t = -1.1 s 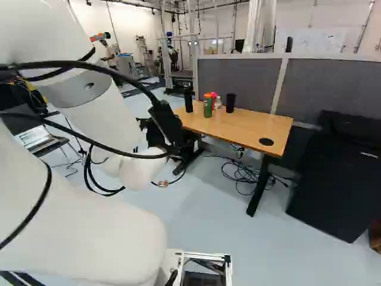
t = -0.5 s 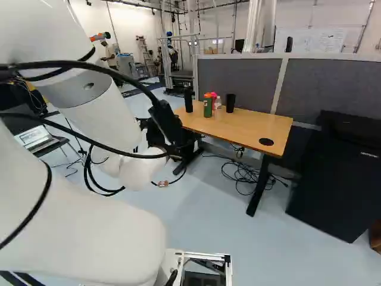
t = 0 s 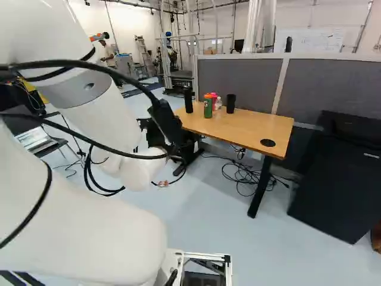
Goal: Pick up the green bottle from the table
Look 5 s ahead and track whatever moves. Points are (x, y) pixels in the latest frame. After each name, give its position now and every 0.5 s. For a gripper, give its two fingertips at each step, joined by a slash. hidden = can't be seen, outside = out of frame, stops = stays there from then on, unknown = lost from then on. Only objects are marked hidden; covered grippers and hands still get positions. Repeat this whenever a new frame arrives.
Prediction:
green bottle with orange cap: (208, 106) (211, 110) (205, 113) (198, 116) (193, 120) (188, 125) (197, 131) stops
black two-finger gripper: (158, 145)/(193, 145) (158, 145)/(193, 145) (158, 145)/(193, 145) (158, 145)/(193, 145) (158, 145)/(193, 145) (158, 145)/(193, 145) (158, 144)/(193, 144) (162, 142)/(193, 142) (169, 139)/(197, 140) (178, 136)/(202, 137) (185, 134)/(206, 135)

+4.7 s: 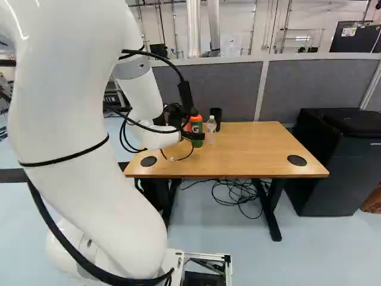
green bottle with orange cap: (197, 131) (198, 131) (198, 131) (201, 131) (200, 129) (198, 128) (196, 127) (195, 126) (193, 128) (190, 131) (184, 137)
black two-finger gripper: (182, 135)/(205, 136) (187, 133)/(207, 134) (192, 132)/(210, 132) (195, 130)/(207, 130) (194, 129)/(207, 129) (192, 128)/(205, 128) (189, 127)/(204, 127) (188, 127)/(202, 127) (186, 128)/(201, 128) (181, 132)/(197, 132) (176, 138)/(192, 138)

